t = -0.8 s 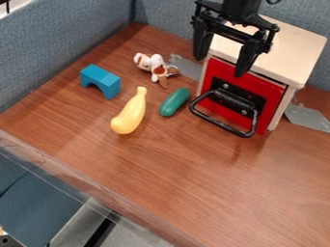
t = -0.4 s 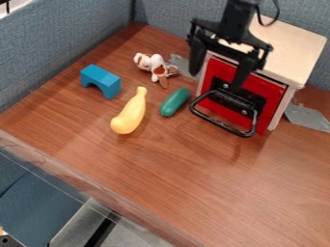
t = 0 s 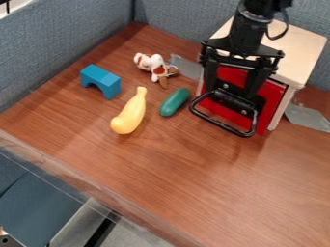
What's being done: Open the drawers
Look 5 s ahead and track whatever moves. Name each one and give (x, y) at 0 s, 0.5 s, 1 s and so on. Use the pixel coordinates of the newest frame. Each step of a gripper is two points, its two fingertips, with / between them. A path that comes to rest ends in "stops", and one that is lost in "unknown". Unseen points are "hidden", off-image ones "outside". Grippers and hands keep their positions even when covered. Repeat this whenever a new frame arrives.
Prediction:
red drawer with black handle: (246, 89) (246, 89) (246, 89) (246, 89) (246, 89) (246, 89) (245, 91) (243, 93) (238, 99) (232, 108) (226, 114)
black robot gripper: (209, 92)/(249, 97) (215, 107)/(249, 113) (178, 122)/(213, 122) (181, 126)/(214, 122) (199, 115)/(233, 112) (192, 120)/(225, 122) (187, 132)/(216, 133) (187, 134)/(211, 134) (180, 137)/(201, 136) (168, 145)/(192, 146) (158, 151)/(190, 154)

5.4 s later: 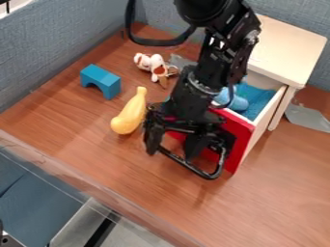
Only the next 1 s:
black robot gripper: (151, 155)/(188, 160) (149, 127)/(190, 136) (148, 100)/(192, 112)

